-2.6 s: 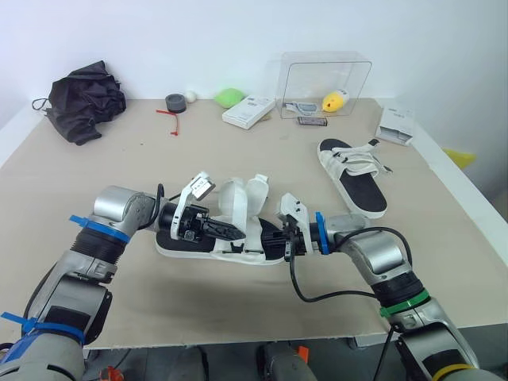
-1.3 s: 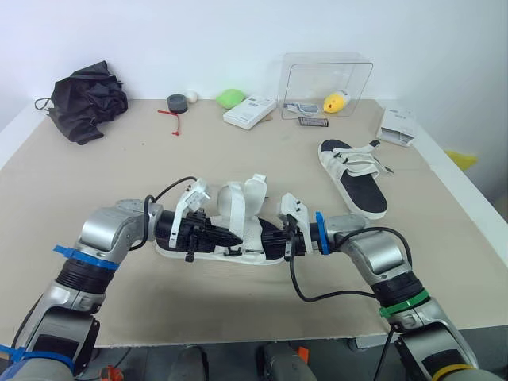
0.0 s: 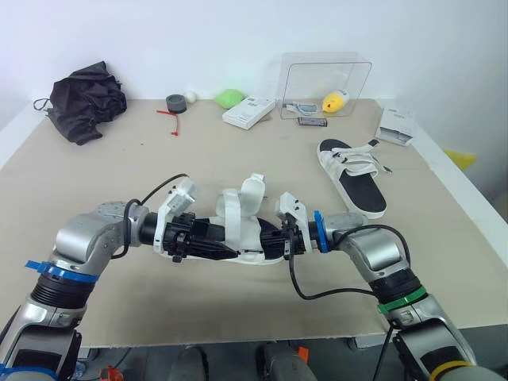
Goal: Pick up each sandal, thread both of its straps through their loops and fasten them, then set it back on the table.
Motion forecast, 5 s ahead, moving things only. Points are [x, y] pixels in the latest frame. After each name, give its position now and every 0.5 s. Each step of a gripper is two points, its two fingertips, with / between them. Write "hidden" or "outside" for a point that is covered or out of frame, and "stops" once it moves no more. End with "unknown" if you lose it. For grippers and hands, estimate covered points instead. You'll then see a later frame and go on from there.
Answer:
left gripper: [239, 255]/[238, 252] [241, 253]/[240, 250] [243, 251]/[241, 248] [240, 252]/[238, 250] [230, 257]/[229, 250] [191, 275]/[199, 249] [213, 293]/[210, 264] [239, 284]/[231, 257] [235, 281]/[232, 273] [241, 251]/[239, 251] [248, 218]/[247, 222]

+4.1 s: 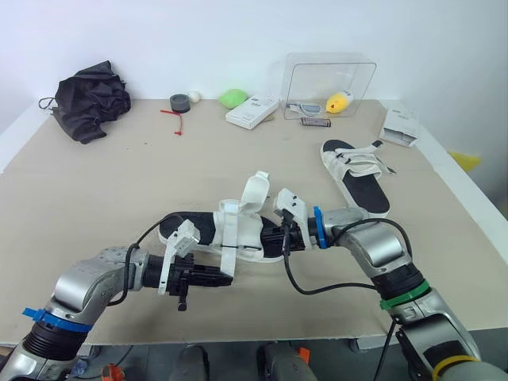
left gripper: [233, 281]/[232, 277] [243, 244]/[241, 244] [248, 214]/[247, 219] [244, 206]/[245, 212] [243, 187]/[234, 201] [257, 171]/[246, 191] [261, 169]/[250, 192] [264, 168]/[253, 192] [280, 161]/[267, 182] [273, 154]/[266, 165] [268, 159]/[265, 163]

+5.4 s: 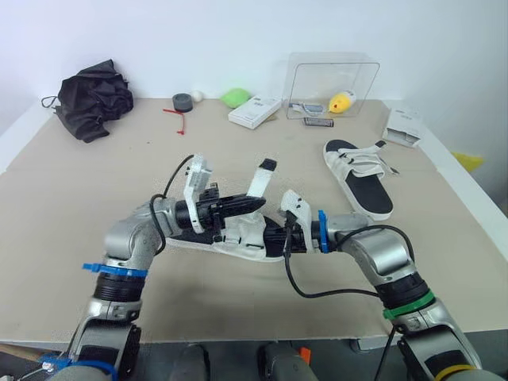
left gripper: [266, 201]/[263, 204] [256, 249]/[256, 237] [255, 262]/[254, 250] [254, 274]/[251, 263] [252, 281]/[248, 271] [247, 264]/[244, 263] [251, 252]/[248, 252] [257, 240]/[254, 241] [263, 229]/[260, 230] [264, 241]/[262, 239] [270, 259]/[264, 232]

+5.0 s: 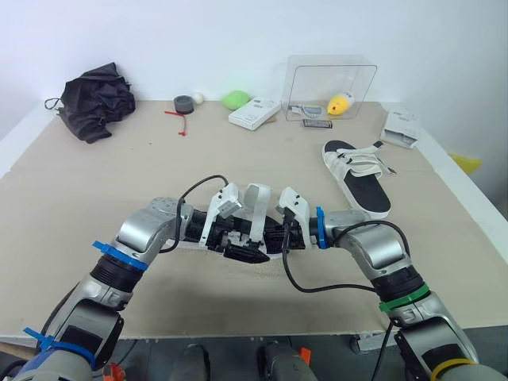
left gripper: [270, 259]/[264, 232] [283, 208]/[269, 214] [275, 210]/[263, 215] [269, 216]/[260, 220] [267, 232]/[264, 231] [265, 227]/[264, 225] [266, 243]/[265, 240] [264, 258]/[260, 236] [232, 259]/[233, 230] [236, 281]/[235, 249] [249, 277]/[242, 251]

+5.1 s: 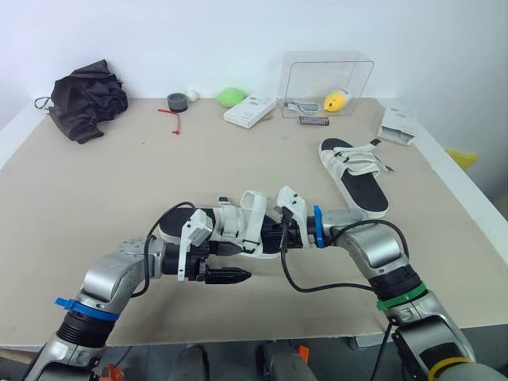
left gripper: [252, 275]/[243, 250] [246, 285]/[240, 269] [239, 296]/[237, 287] [241, 281]/[240, 279] [254, 229]/[252, 231] [258, 194]/[249, 200] [262, 172]/[247, 188] [274, 164]/[261, 185] [271, 190]/[254, 206] [265, 186]/[248, 197] [250, 185]/[243, 183]
right gripper: [246, 237]/[246, 233] [245, 237]/[245, 233] [245, 237]/[245, 233] [245, 237]/[245, 233] [245, 237]/[245, 233] [245, 237]/[245, 233] [245, 237]/[245, 233] [245, 237]/[245, 233] [245, 236]/[245, 233] [249, 234]/[249, 231] [275, 230]/[275, 227]

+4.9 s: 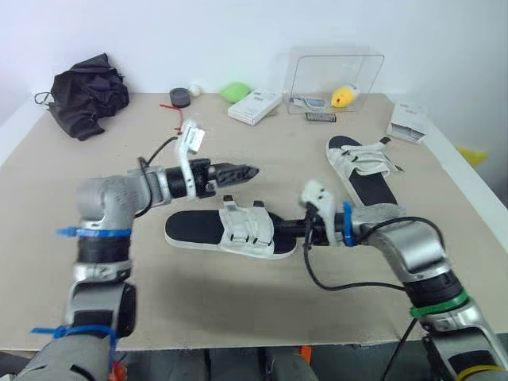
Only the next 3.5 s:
white sandal with black insole: [231, 232] [233, 232] [232, 229] [230, 215] [210, 195] [148, 170] stops
left gripper: [259, 170]/[251, 175] [216, 247]/[210, 214] [226, 265]/[217, 235] [235, 236]/[225, 219] [223, 200]/[212, 195] [166, 164]/[150, 160] [167, 171]/[139, 163] [163, 181]/[133, 171]
right gripper: [268, 229]/[268, 226] [305, 233]/[305, 230] [294, 250]/[295, 247] [291, 243]/[292, 240] [287, 236]/[288, 233] [281, 232]/[282, 229] [281, 224]/[282, 220] [284, 213]/[286, 210]

